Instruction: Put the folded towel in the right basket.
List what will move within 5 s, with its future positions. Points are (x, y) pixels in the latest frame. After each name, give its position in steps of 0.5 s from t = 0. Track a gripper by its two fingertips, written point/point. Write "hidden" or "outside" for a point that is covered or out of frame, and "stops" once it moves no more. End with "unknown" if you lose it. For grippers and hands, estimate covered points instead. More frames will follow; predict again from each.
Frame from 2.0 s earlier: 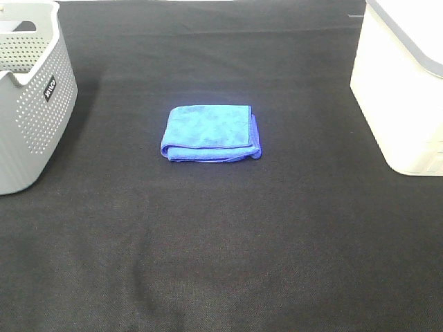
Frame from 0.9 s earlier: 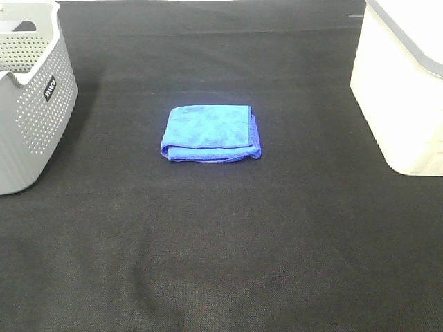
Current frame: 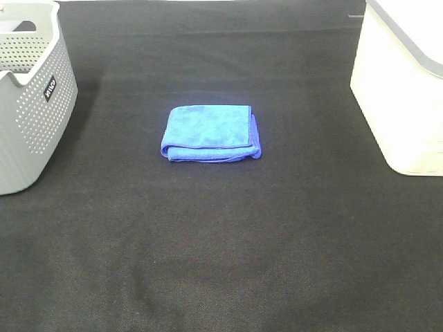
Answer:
black robot gripper: outside outside outside outside outside outside outside outside (263, 58)/(320, 83) (234, 85)/(282, 111) (235, 98)/(278, 121)

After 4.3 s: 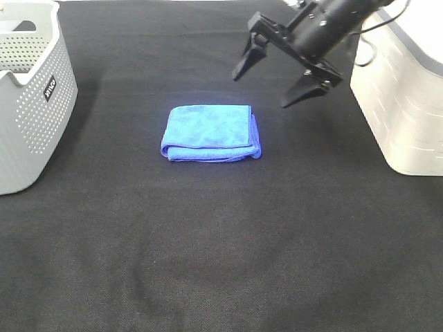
folded blue towel: (210, 133) (210, 133) (210, 133) (210, 133) (207, 133) (202, 134) (199, 136) (215, 127) (276, 58) (325, 2) hidden
black robot gripper: (234, 80)/(283, 107) (235, 92)/(280, 117) (235, 105)/(277, 127) (234, 116)/(271, 136) (200, 119)/(240, 137) (200, 128)/(220, 138) (204, 136)/(209, 139) (206, 138)/(211, 140) outside outside outside

